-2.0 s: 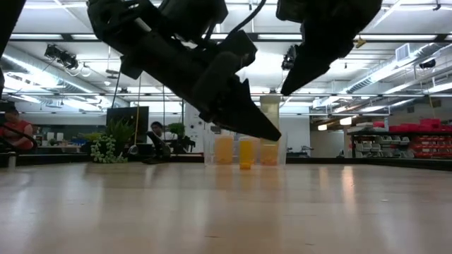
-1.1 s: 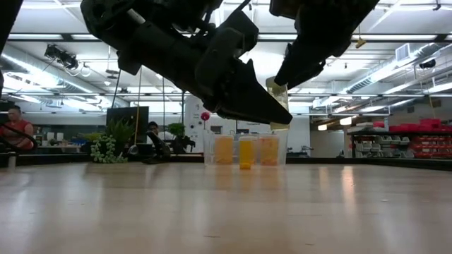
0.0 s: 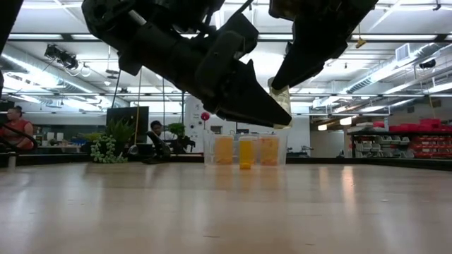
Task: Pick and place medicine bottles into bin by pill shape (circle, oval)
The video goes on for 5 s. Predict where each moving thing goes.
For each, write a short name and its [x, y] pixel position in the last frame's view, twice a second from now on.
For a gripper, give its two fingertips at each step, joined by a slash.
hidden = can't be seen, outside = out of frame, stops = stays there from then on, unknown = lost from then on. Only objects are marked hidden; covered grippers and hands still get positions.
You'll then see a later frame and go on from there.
pale yellow pill bottle: [280, 103] [373, 74] [448, 51] hidden hidden hidden hidden hidden hidden hidden hidden
robot's left gripper: [284, 123]/[290, 120] [275, 136]/[282, 134] [274, 137]/[279, 137] [274, 139]/[277, 139] [272, 141]/[275, 142] [269, 144]/[272, 146] stops
robot's right gripper: [273, 86]/[272, 92] [333, 73]/[327, 85] outside outside outside outside outside outside outside outside outside

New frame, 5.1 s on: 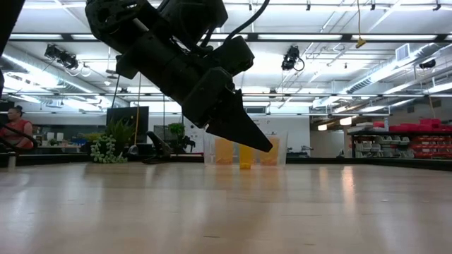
orange pill bottle: [245, 154] [245, 154] [245, 154] [245, 154] [245, 154] [245, 154] [245, 154] [249, 154] [263, 151] [274, 145] [285, 130]
clear plastic bin of bottles: [246, 149] [246, 149] [246, 149] [246, 149] [246, 149] [248, 149] [254, 149] stops
robot's left gripper: [267, 146]/[270, 148] [267, 146]/[270, 148] [267, 146]/[270, 148] [237, 167]/[240, 173] [233, 153]/[236, 157] [235, 153]/[242, 155] [241, 163]/[250, 166] [246, 164]/[249, 166] [259, 165]/[262, 167] [273, 159]/[276, 160] [283, 147]/[286, 148]
robot's right gripper: outside outside outside outside [390, 68]/[382, 75] [342, 102]/[337, 105] [331, 99]/[327, 102] [327, 96]/[324, 100] [309, 110]/[306, 114] [284, 110]/[280, 113] [281, 105]/[277, 111]

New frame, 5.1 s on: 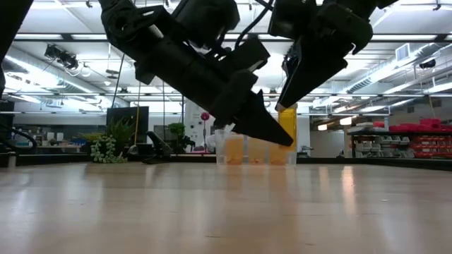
orange pill bottle: [287, 127] [289, 124] [294, 117] [351, 88] [418, 61] hidden hidden hidden hidden hidden hidden
robot's left gripper: [287, 141]/[290, 142] [290, 135]/[294, 135] [290, 135]/[294, 135] [281, 139]/[289, 143] [280, 142]/[285, 146] [277, 146]/[282, 150] [277, 146]/[281, 150] [276, 148]/[280, 152] stops
robot's right gripper: [282, 104]/[277, 110] [285, 109]/[281, 112] [284, 109]/[282, 111] [325, 73]/[319, 81] outside/[451, 32] outside outside outside outside outside outside

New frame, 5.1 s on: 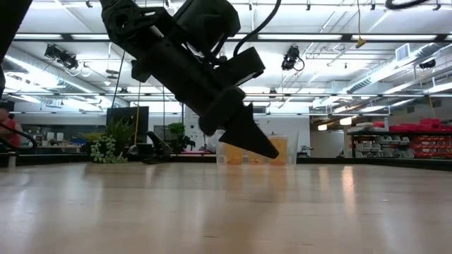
robot's left gripper: [274, 150]/[278, 154] [270, 119]/[272, 121] [240, 89]/[239, 85] [211, 73]/[209, 68] [191, 59]/[189, 54] [167, 57]/[165, 51] [146, 41]/[142, 36] [120, 57]/[115, 52] [96, 44]/[91, 40] [98, 52]/[93, 46] [98, 52]/[93, 47]
robot's right gripper: outside outside [407, 35]/[399, 51] [368, 41]/[364, 48] [350, 33]/[348, 36] [343, 59]/[342, 62] [349, 79]/[347, 81] [345, 81]/[345, 82] [345, 84]/[345, 85] stops

